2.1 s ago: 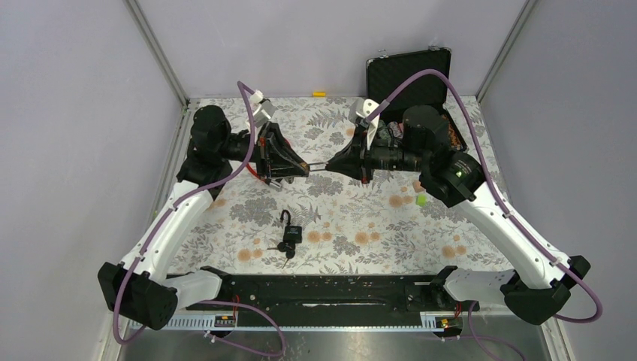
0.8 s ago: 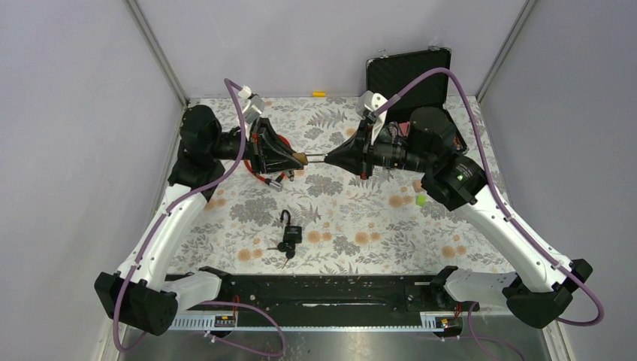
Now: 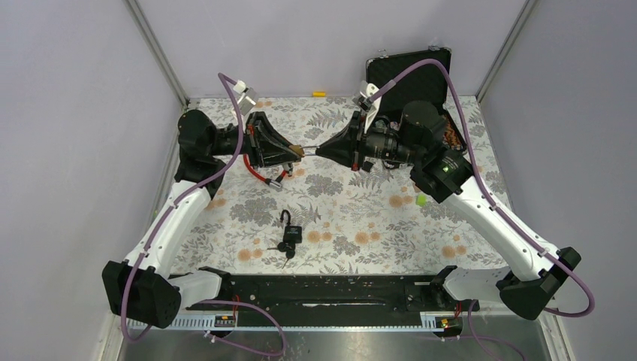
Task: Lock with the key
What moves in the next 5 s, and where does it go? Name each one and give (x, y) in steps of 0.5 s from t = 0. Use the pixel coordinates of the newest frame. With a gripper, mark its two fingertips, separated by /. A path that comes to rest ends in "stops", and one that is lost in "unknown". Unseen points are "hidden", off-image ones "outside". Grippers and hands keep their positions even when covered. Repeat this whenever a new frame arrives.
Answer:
small brass padlock: (304, 151) (309, 149) (312, 155) (312, 156) (327, 146) (342, 175) (344, 189) (342, 190) hidden hidden hidden
small silver keys: (289, 169) (292, 159) (300, 165) (298, 164) (297, 156) (337, 193) (343, 198) (356, 201) (356, 201) (356, 201) hidden
robot's left gripper: (304, 154)/(303, 157) (302, 138)/(305, 157) (300, 148)/(303, 160) (300, 159)/(300, 159) (293, 151)/(293, 152) (342, 188)/(343, 188) (346, 187)/(349, 189) (321, 171)/(336, 174) (256, 157)/(285, 157) (208, 167)/(240, 157) (205, 173)/(237, 162)
robot's right gripper: (313, 152)/(313, 152) (324, 147)/(324, 147) (326, 153)/(326, 153) (325, 154)/(325, 154) (343, 142)/(343, 142) (348, 173)/(348, 173) (351, 187)/(351, 187) (359, 189)/(369, 193) (300, 202)/(318, 198) (280, 219)/(295, 215) (284, 221)/(292, 219)

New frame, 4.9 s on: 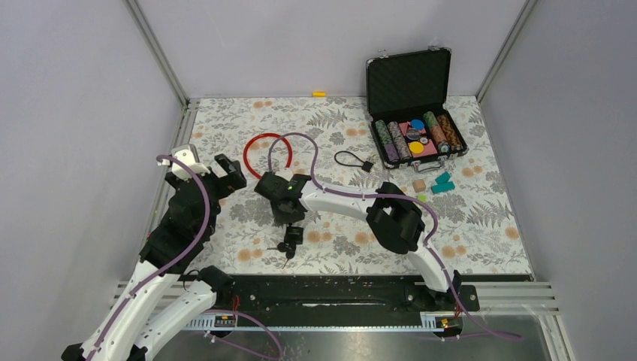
black padlock: (293, 230) (300, 221) (306, 211) (315, 196) (324, 158) (325, 142) (326, 134) (327, 130) (326, 141) (321, 135) (318, 125)
black-headed keys: (285, 249) (294, 239) (304, 229) (314, 216) (320, 179) hidden hidden hidden hidden hidden (298, 148)
robot's left gripper: (206, 172)/(238, 161) (206, 175)/(238, 164) (205, 176)/(237, 165) (232, 163)/(262, 158) (295, 152)/(318, 161) (314, 138)/(337, 153) (324, 134)/(332, 140) (322, 138)/(330, 142) (317, 142)/(324, 148) (311, 136)/(318, 142) (308, 126)/(314, 131)
robot's right gripper: (283, 223)/(293, 220) (279, 219)/(292, 216) (289, 216)/(289, 216) (307, 183)/(307, 183) (322, 140)/(322, 140) (323, 120)/(323, 120) (325, 114)/(325, 114) (336, 120)/(341, 122) (336, 122)/(352, 128) (332, 124)/(346, 133) (331, 128)/(335, 130)

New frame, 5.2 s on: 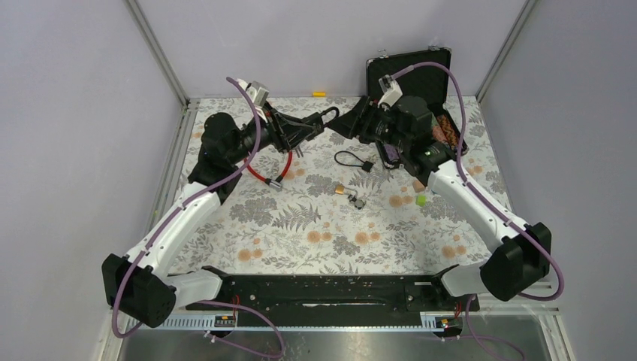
black padlock: (318, 121) (320, 128) (321, 136) (320, 137) (320, 133) (320, 132) (321, 132) (323, 130) (326, 126) stops
robot's left gripper: (309, 123)/(315, 127) (311, 125)/(314, 131) (313, 131)/(314, 138) (307, 112)/(313, 137) (317, 120)/(321, 142) (322, 128)/(323, 134) (323, 128)/(323, 135) (328, 126)/(327, 131) (335, 125)/(334, 130) stops
robot's right gripper: (329, 123)/(340, 126) (336, 128)/(343, 118) (336, 129)/(336, 129) (335, 129)/(335, 129) (334, 122)/(334, 122) (334, 124)/(334, 124) (339, 129)/(339, 118) (343, 130)/(342, 127) (342, 128)/(342, 128) (337, 126)/(337, 126) (336, 126)/(336, 126)

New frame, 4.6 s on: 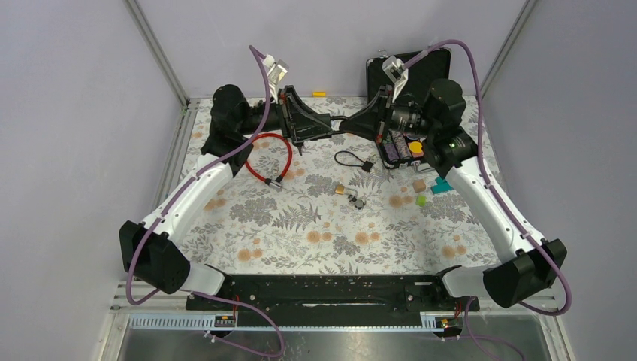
black padlock: (324, 126) (325, 123) (325, 121) (326, 126) (326, 134) (329, 136) (328, 141) (325, 146) (324, 142) (334, 130) (341, 134)
black-headed keys: (300, 145) (301, 143) (301, 141) (302, 143) (302, 151) (306, 156) (303, 161) (299, 164) (305, 158) (299, 151) (306, 178)
robot's left gripper: (335, 126)/(336, 131) (337, 125)/(337, 128) (338, 121)/(338, 124) (334, 126)/(336, 129) (322, 123)/(329, 136) (308, 133)/(313, 150) (304, 138)/(310, 151) (308, 140)/(307, 147) (308, 146)/(308, 148) (301, 144)/(301, 145) (301, 166)/(301, 166)
robot's right gripper: (336, 127)/(336, 127) (336, 125)/(336, 125) (333, 119)/(333, 119) (336, 123)/(336, 123) (339, 131)/(339, 131) (343, 134)/(343, 133) (340, 137)/(340, 137) (338, 141)/(339, 141) (336, 137)/(336, 136) (342, 130)/(343, 130) (353, 123)/(353, 123)

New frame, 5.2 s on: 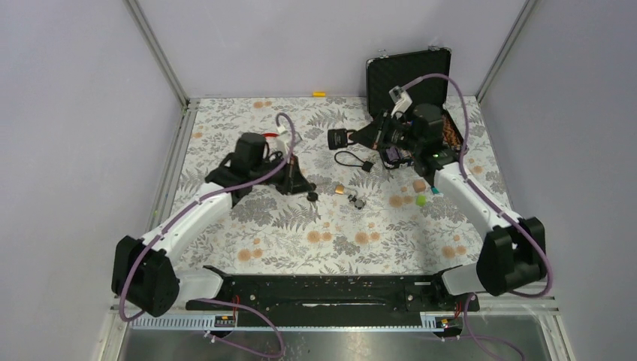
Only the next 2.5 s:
black padlock: (341, 139) (321, 192) (318, 202) (316, 211) stops
black-headed keys: (313, 195) (316, 212) (314, 222) (312, 231) stops
robot's left gripper: (312, 187)/(313, 188) (316, 208)/(317, 209) (300, 214)/(306, 215) (272, 200)/(298, 205) (254, 180)/(284, 181) (211, 184)/(244, 181)
robot's right gripper: (349, 136)/(350, 136) (322, 190)/(322, 190) (315, 204)/(316, 204) (321, 211)/(329, 212) (380, 165)/(407, 171) (474, 163)/(505, 184)

